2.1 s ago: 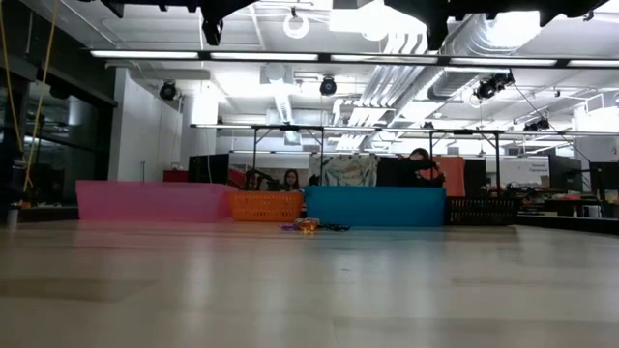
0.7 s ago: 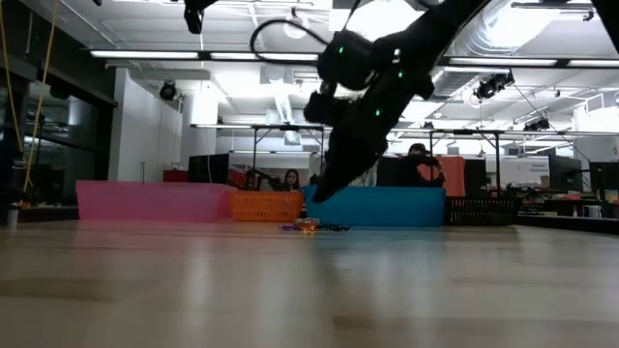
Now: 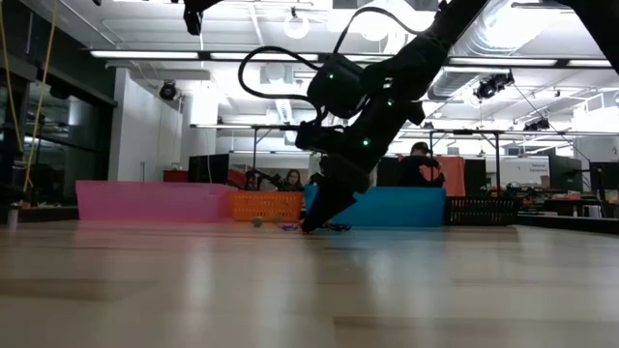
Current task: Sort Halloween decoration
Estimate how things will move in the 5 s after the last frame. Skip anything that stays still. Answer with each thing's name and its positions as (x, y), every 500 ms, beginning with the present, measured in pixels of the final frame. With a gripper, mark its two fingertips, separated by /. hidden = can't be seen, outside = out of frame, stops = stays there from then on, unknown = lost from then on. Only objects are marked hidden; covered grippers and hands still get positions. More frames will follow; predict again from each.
small orange pumpkin decoration: hidden hidden hidden hidden (401, 67) (391, 19) hidden (465, 171) hidden hidden hidden
robot's left gripper: outside outside outside (242, 1)/outside (253, 25)/(254, 15) (260, 13)/(260, 1) stops
robot's right gripper: (305, 233)/(308, 229) (303, 231)/(305, 230) (306, 206)/(306, 205) (361, 114)/(362, 116) (388, 48)/(389, 55) (385, 17)/(385, 24) (435, 99)/(441, 99) (461, 176)/(469, 176) (464, 201)/(475, 201) (449, 187)/(469, 188) (369, 61)/(373, 78)

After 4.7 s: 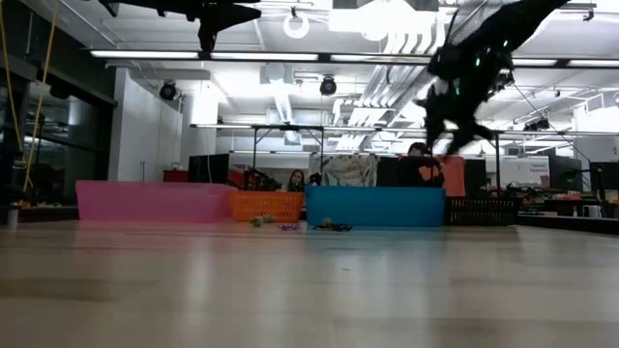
robot's right gripper: (420, 151)/(436, 158) (354, 13)/(353, 25) outside (400, 39)/(401, 46) outside outside outside outside outside outside (530, 140)/(546, 155)

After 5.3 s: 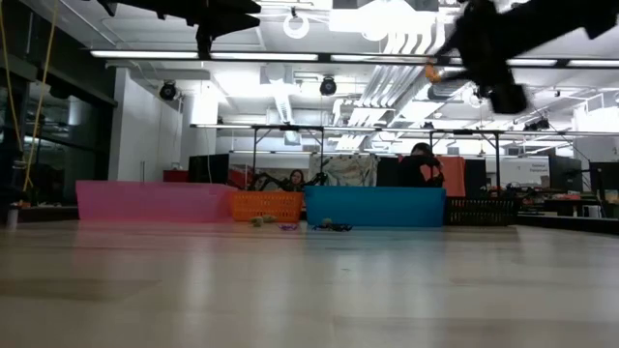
small orange pumpkin decoration: (431, 72) (361, 16) (329, 12) (361, 58) (433, 143) (463, 181) hidden hidden hidden hidden hidden
robot's left gripper: (259, 23)/(260, 12) (273, 14)/outside (283, 8)/outside (282, 9)/outside (282, 14)/outside (282, 17)/(282, 4) (282, 18)/(282, 5) (277, 42)/(280, 33) (269, 156)/(269, 156) (281, 199)/(281, 199) (279, 165)/(279, 165)
robot's right gripper: (419, 65)/(425, 81) (354, 9)/(355, 24) (327, 5)/(328, 18) (358, 59)/(361, 68) (435, 153)/(441, 157) (459, 203)/(468, 205) (456, 197)/(473, 199) (418, 124)/(429, 133) (460, 137)/(460, 138) (450, 128)/(450, 128) (450, 128)/(450, 128)

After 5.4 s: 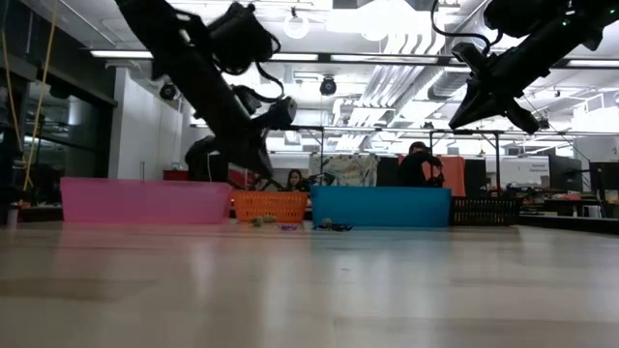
pink plastic bin: (146, 201) (146, 201) (150, 201) (156, 201) (159, 201) (164, 199) stops
robot's left gripper: (271, 174)/(271, 174) (175, 196)/(175, 196) (186, 198)/(186, 198) (167, 201)/(167, 201) (140, 187)/(140, 187) (148, 184)/(148, 184) (219, 135)/(219, 135) (275, 172)/(275, 172) (284, 193)/(284, 193) (274, 201)/(274, 201) (274, 207)/(274, 207)

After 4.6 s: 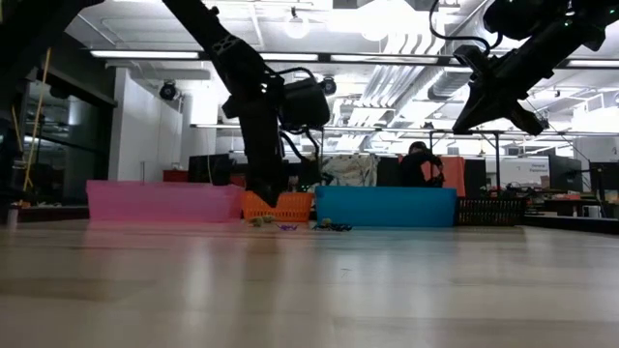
small beige ball: (268, 219) (268, 219) (243, 218) stops
robot's left gripper: (274, 201)/(274, 201) (273, 210)/(273, 210) (271, 209)/(271, 209) (241, 205)/(241, 205) (245, 212)/(245, 212) (252, 201)/(252, 201) (251, 177)/(251, 177) (248, 207)/(248, 207) (247, 206)/(247, 206) (244, 215)/(244, 215) (257, 194)/(257, 194)

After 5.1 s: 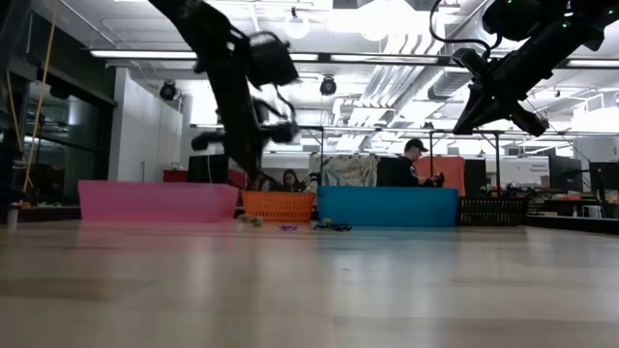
small beige ball: (244, 218) (244, 218) (244, 218) (244, 218) (244, 218) (244, 218) (247, 219) (246, 219) (235, 219) (211, 219) (167, 222)
orange plastic basket: (279, 207) (279, 207) (279, 207) (278, 207) (277, 206) (276, 203) (285, 196) (290, 196) (291, 198) (289, 202) (288, 204)
robot's left gripper: (256, 173)/(256, 173) (233, 174)/(233, 174) (236, 178)/(237, 179) (239, 197)/(241, 205) (243, 201)/(246, 208) (240, 207)/(244, 215) (240, 212)/(243, 221) (245, 218)/(246, 224) (244, 223)/(243, 226) (245, 213)/(245, 213) (238, 214)/(238, 214)
robot's right gripper: (455, 134)/(455, 134) (455, 134)/(455, 134) (456, 135)/(456, 135) (455, 140)/(455, 140) (454, 150)/(454, 150) (449, 146)/(449, 146) stops

